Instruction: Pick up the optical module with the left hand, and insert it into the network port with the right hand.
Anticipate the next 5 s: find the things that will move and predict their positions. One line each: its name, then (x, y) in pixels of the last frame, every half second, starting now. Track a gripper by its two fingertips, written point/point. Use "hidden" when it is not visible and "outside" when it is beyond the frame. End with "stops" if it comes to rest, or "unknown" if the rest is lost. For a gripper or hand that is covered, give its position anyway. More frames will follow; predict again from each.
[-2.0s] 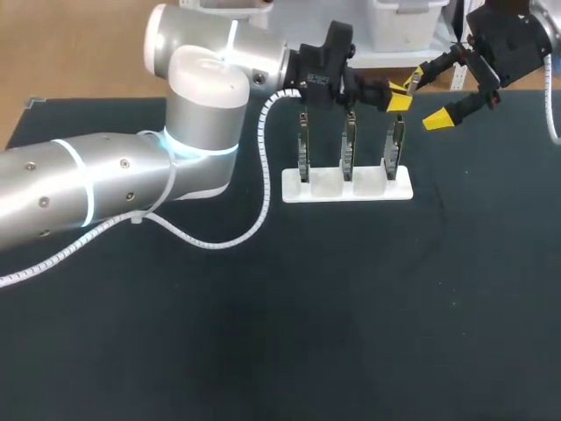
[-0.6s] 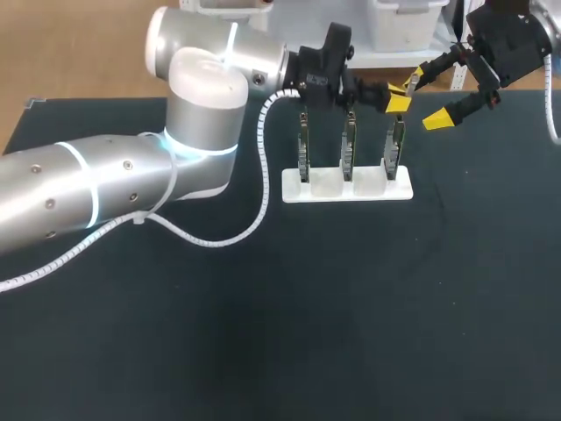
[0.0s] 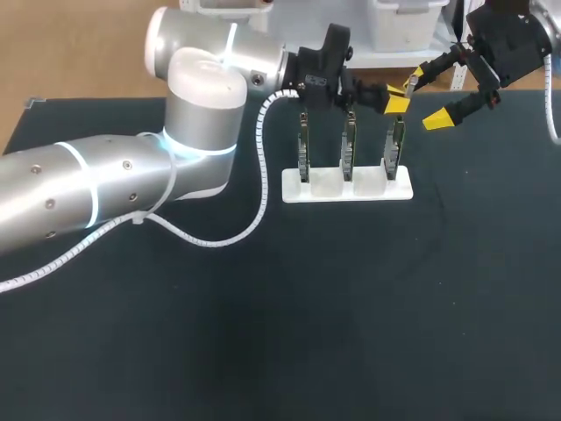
robot's right gripper: (424, 123)/(406, 90) (424, 123)/(406, 90) (424, 123)/(406, 90) (428, 119)/(412, 85) (426, 110)/(414, 74) (421, 107)/(412, 70) (421, 100)/(410, 63) (415, 98)/(404, 63) (413, 98)/(402, 64) (412, 93)/(404, 69) (409, 85)/(407, 79)

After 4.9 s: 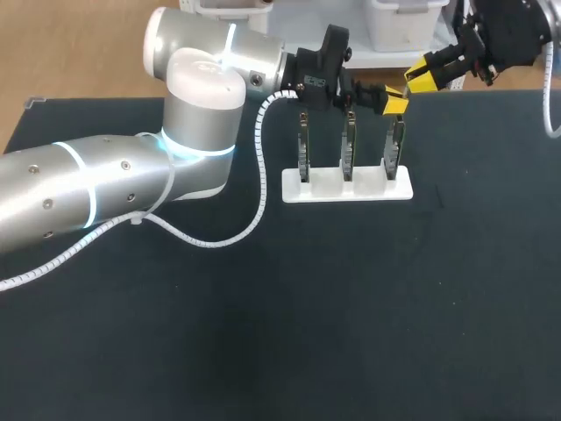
small silver optical module: (406, 92) (404, 92) (405, 93) (407, 94) (408, 95) (408, 96) (407, 96) (405, 96) (402, 96) (402, 99) (404, 103)
robot's left gripper: (403, 102)/(404, 106) (403, 97)/(407, 112) (400, 81)/(406, 110) (379, 86)/(385, 118) (377, 89)/(385, 122) (380, 91)/(387, 123) stops
robot's right gripper: (409, 85)/(407, 79) (408, 84)/(406, 78) (409, 85)/(407, 79) (410, 86)/(408, 81) (411, 85)/(409, 79) (412, 86)/(410, 80) (415, 88)/(413, 82) (411, 89)/(409, 84) (402, 87)/(400, 82) (404, 93)/(402, 87) (404, 96)/(402, 90)

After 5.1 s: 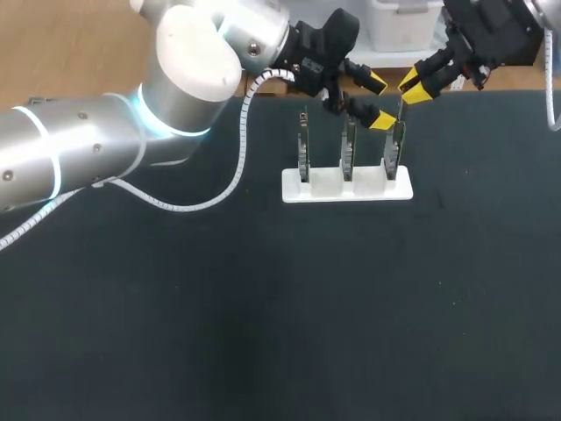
small silver optical module: (404, 104) (405, 105) (404, 105) (403, 105) (403, 105) (403, 107) (401, 112) (400, 117) (399, 122) stops
robot's right gripper: (405, 97)/(403, 91) (406, 95)/(404, 90) (404, 96)/(402, 91) (405, 96)/(403, 91) (405, 96)/(403, 90) (403, 98)/(401, 92) (404, 102)/(402, 96) (403, 104)/(400, 95) (411, 111)/(399, 75) (435, 113)/(423, 80) (423, 95)/(422, 92)

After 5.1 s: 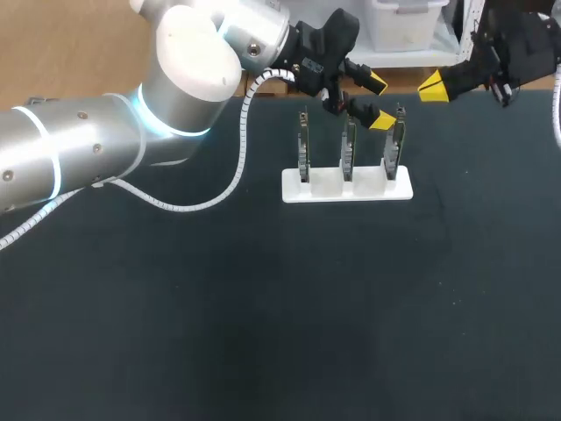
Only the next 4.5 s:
robot's left gripper: (383, 90)/(390, 122) (383, 90)/(390, 122) (383, 90)/(390, 122) (383, 90)/(390, 122) (383, 90)/(390, 122) (383, 90)/(390, 122) (383, 90)/(390, 122) (383, 90)/(390, 122) (383, 86)/(390, 118) (379, 47)/(388, 82)
robot's right gripper: (420, 94)/(420, 93) (404, 94)/(404, 94) (398, 96)/(397, 96) (396, 100)/(396, 99) (397, 103)/(397, 103) (393, 106)/(393, 106) (393, 108)/(393, 108) (393, 108)/(392, 107) (402, 90)/(402, 90) (415, 89)/(415, 89)

